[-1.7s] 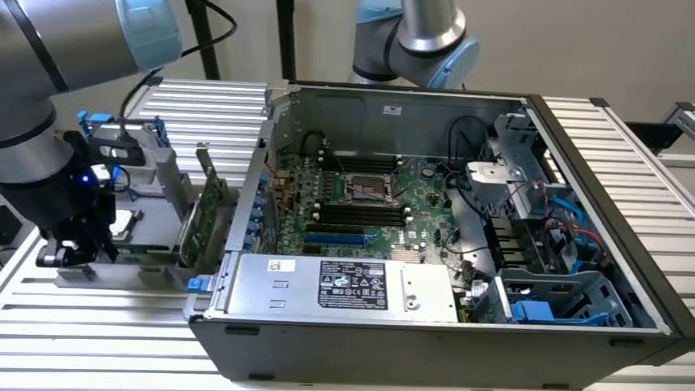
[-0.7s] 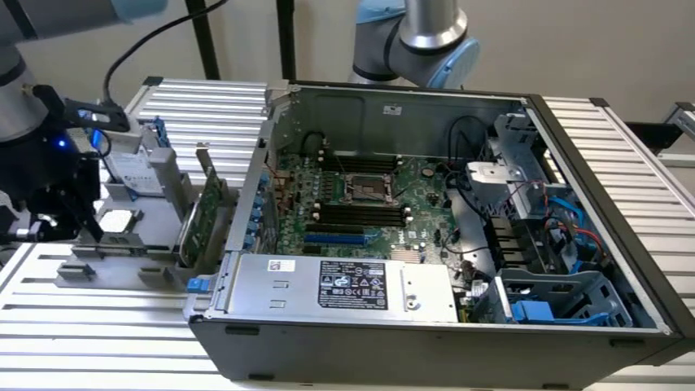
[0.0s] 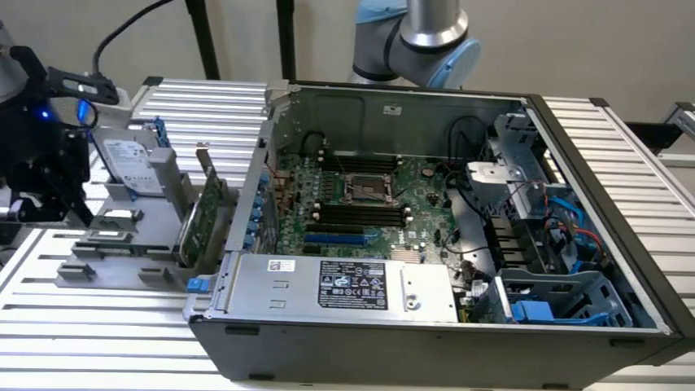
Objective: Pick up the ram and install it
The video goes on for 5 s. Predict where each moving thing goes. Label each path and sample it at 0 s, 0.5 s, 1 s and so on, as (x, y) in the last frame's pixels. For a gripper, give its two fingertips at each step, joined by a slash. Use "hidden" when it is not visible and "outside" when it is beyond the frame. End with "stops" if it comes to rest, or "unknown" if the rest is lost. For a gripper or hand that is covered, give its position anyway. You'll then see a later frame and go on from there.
green RAM stick: (81, 222) (82, 212) (88, 204) (102, 197) (120, 189) (138, 182) (156, 178) (175, 175) (198, 174) (221, 174) (244, 175)
gripper: (82, 222)/(82, 222) (81, 211)/(81, 211) (91, 202)/(91, 202) (106, 194)/(106, 194) (124, 187)/(124, 187) (142, 181)/(142, 181) (162, 176)/(162, 176) (183, 172)/(183, 172) (206, 171)/(206, 171) (229, 172)/(229, 172) (252, 172)/(252, 172)

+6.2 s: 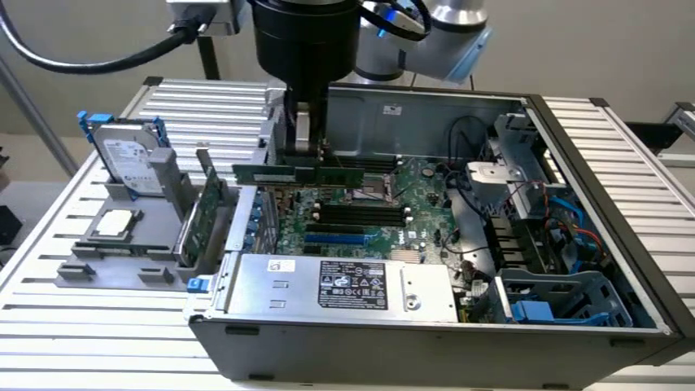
green RAM stick: (299, 176) (317, 172) (335, 169) (349, 163) (356, 158) (361, 155) (361, 150) (362, 146) stops
gripper: (305, 174)/(305, 174) (327, 174)/(327, 174) (346, 170)/(346, 170) (356, 162)/(356, 162) (363, 156)/(363, 156) (367, 155)/(367, 155) (368, 150)/(368, 150) (368, 145)/(368, 145) stops

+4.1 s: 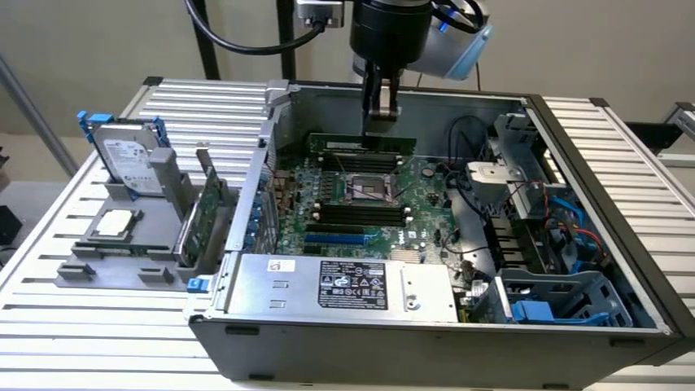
green RAM stick: (362, 143) (362, 143) (362, 143) (362, 143) (363, 144) (371, 150) (374, 155) (375, 159) (374, 163) (372, 167) (370, 171)
gripper: (369, 142)/(369, 142) (369, 142)/(369, 142) (369, 142)/(369, 142) (369, 142)/(369, 142) (369, 143)/(369, 143) (375, 149)/(375, 149) (382, 154)/(382, 154) (381, 157)/(381, 157) (379, 160)/(379, 160) (376, 165)/(376, 165) (374, 170)/(374, 170)

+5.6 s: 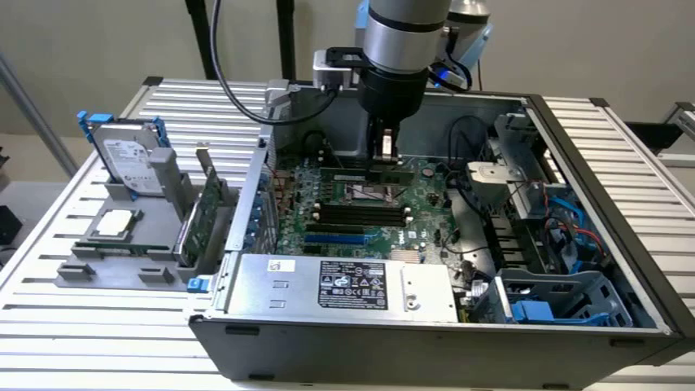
green RAM stick: (368, 176) (366, 180) (365, 186) (364, 191) (364, 195) (364, 200) (364, 204) stops
gripper: (371, 175)/(371, 175) (370, 180)/(370, 180) (369, 185)/(369, 185) (369, 190)/(369, 190) (369, 195)/(369, 195) (368, 199)/(368, 199) (368, 203)/(368, 203) (368, 204)/(368, 204) stops

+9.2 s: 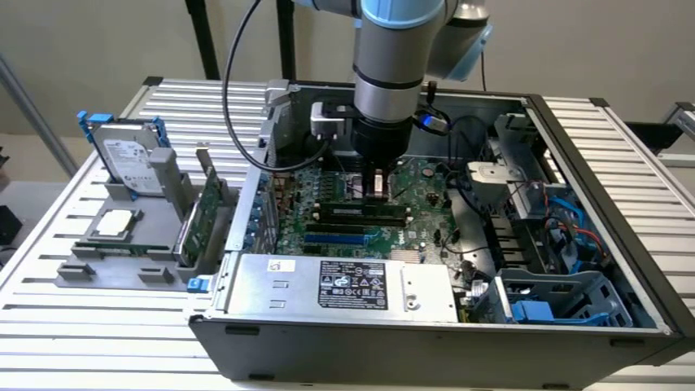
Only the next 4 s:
gripper: (367, 210)/(367, 210) (367, 210)/(367, 210) (367, 210)/(367, 210) (367, 211)/(367, 211) (367, 212)/(367, 212) (367, 212)/(367, 212) (366, 187)/(370, 227) (367, 182)/(371, 221) (368, 199)/(369, 206)

